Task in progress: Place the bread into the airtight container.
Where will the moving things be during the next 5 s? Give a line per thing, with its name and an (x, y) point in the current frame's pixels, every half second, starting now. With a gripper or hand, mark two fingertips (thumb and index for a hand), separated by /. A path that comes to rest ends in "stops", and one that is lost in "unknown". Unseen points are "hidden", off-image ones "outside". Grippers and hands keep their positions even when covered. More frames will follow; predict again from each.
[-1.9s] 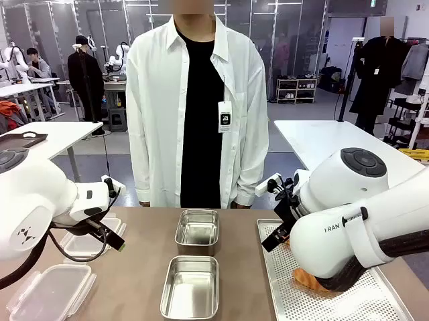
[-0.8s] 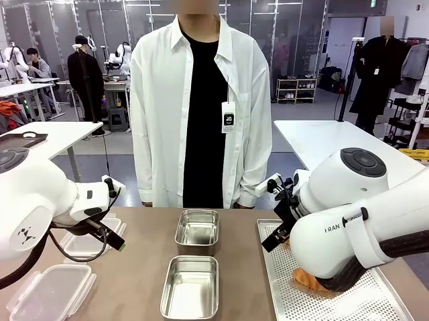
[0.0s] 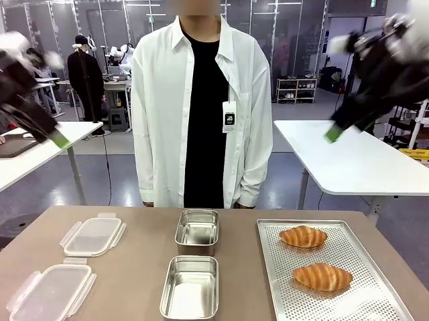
robot's left gripper: (69, 149)/(51, 143) outside outside stops
robot's right gripper: (357, 131)/(330, 139) outside outside outside outside (367, 200)/(384, 232) (351, 229)/(360, 259) (336, 245)/(342, 273) (329, 259)/(334, 286) (325, 260)/(331, 287) (321, 269)/(327, 293)

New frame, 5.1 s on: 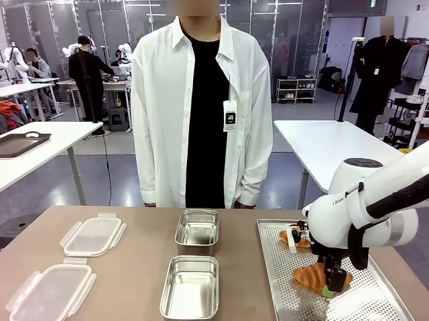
large golden croissant: (322, 277) (321, 276) (290, 272) (251, 267) (212, 262) (202, 261) (198, 261) (200, 257) (196, 267) (193, 287) (190, 294)
robot's right gripper: (321, 271)/(326, 293) (321, 276)/(323, 286) (316, 256)/(318, 265) (277, 236)/(276, 247) (215, 259)/(212, 270) (203, 261)/(199, 272) (204, 261)/(199, 272) (207, 257)/(200, 267) (196, 262)/(183, 264) (196, 280)/(183, 279) (204, 285)/(173, 284)

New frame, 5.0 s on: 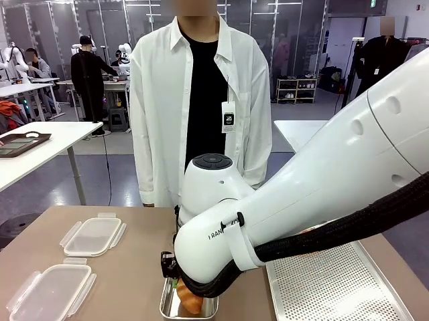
translucent plastic snap lid: (52, 293) (52, 293) (52, 293) (52, 293) (52, 293) (52, 293) (52, 293) (52, 293) (50, 294) (149, 247) (178, 250)
human hand on the left: (156, 215)/(152, 225) (157, 215)/(153, 225) (157, 215)/(153, 224) (162, 213)/(158, 223) (168, 211)/(164, 220) (173, 208)/(169, 217) (144, 211)/(137, 215) (108, 255)/(95, 259) (95, 271)/(76, 278) (139, 232)/(125, 246) (155, 239)/(143, 253)
human hand on the right: outside outside outside outside outside (250, 212)/(253, 221) (216, 190)/(213, 202) (168, 208)/(164, 223) (153, 232)/(149, 248) (198, 234)/(200, 247) (211, 248)/(217, 260)
robot's right gripper: (204, 285)/(173, 284) (205, 284)/(170, 283) (205, 284)/(170, 283) (205, 284)/(170, 283) (205, 284)/(170, 283) (209, 245)/(171, 246) (268, 187)/(230, 189) (309, 179)/(280, 184) (313, 178)/(293, 179) outside outside

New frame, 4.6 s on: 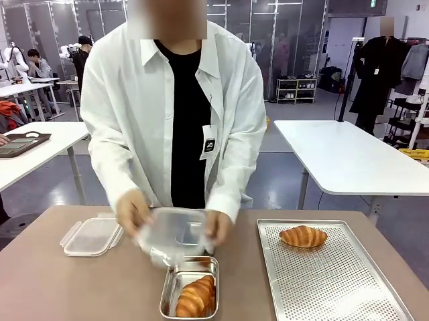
translucent plastic snap lid: (174, 235) (180, 253) (186, 271) (190, 286) stops
human hand on the left: (150, 223)/(137, 238) (156, 243)/(144, 256) (161, 263)/(151, 275) (166, 279)/(157, 290) (166, 280)/(159, 292) (167, 285)/(161, 303) (166, 277)/(157, 301) (157, 240)/(149, 255) (147, 203)/(142, 209) (175, 196)/(170, 196) (177, 201)/(172, 203)
human hand on the right: (209, 234)/(213, 245) (211, 252)/(218, 264) (213, 270)/(222, 282) (214, 284)/(226, 297) (215, 284)/(224, 300) (203, 272)/(211, 292) (200, 239)/(208, 263) (241, 210)/(245, 228) (282, 182)/(282, 192) (278, 186)/(278, 194) (252, 198)/(252, 203)
robot's right gripper: outside outside outside outside outside outside outside outside outside outside (373, 172)/(363, 194)

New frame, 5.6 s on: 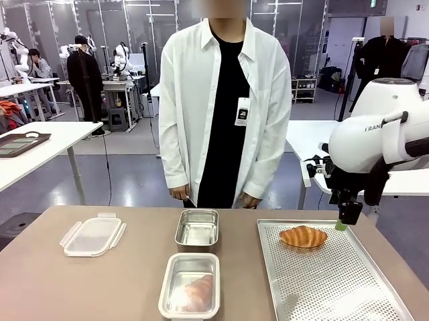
small golden croissant: (303, 237) (303, 237) (303, 237) (303, 237) (303, 237) (303, 236) (301, 235) (301, 225) (287, 213) (246, 212) (216, 214)
human hand on the left: (188, 198)/(184, 201) (186, 199)/(182, 202) (170, 202)/(167, 206) (150, 206)/(146, 211) (148, 206)/(143, 213) (162, 206)/(157, 212) (166, 205)/(161, 212) (167, 205)/(162, 212) (166, 205)/(161, 212) stops
human hand on the right: (240, 199)/(243, 208) (256, 206)/(258, 214) (237, 210)/(240, 219) (213, 210)/(217, 219) (213, 210)/(218, 220) (225, 212)/(229, 222) (231, 213)/(235, 222) (233, 213)/(237, 223) (232, 213)/(236, 223) stops
robot's right gripper: (334, 205)/(340, 228) (335, 205)/(340, 228) (318, 211)/(325, 233) (305, 214)/(311, 234) (307, 220)/(311, 239) (305, 227)/(308, 243) (305, 234)/(306, 242) (305, 226)/(306, 232) (298, 210)/(298, 216) (246, 207)/(244, 214) (218, 214)/(213, 221)

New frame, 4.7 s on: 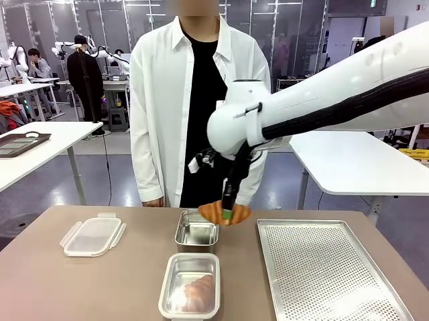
small golden croissant: (225, 213) (210, 215) (200, 207) (196, 213) (198, 217) (197, 219) (199, 225) (200, 231) stops
robot's right gripper: (229, 211)/(226, 218) (216, 213)/(210, 219) (206, 206)/(195, 208) (202, 214)/(191, 214) (203, 217)/(192, 216) (203, 220)/(192, 219) (210, 225)/(189, 222) (210, 223)/(187, 220) stops

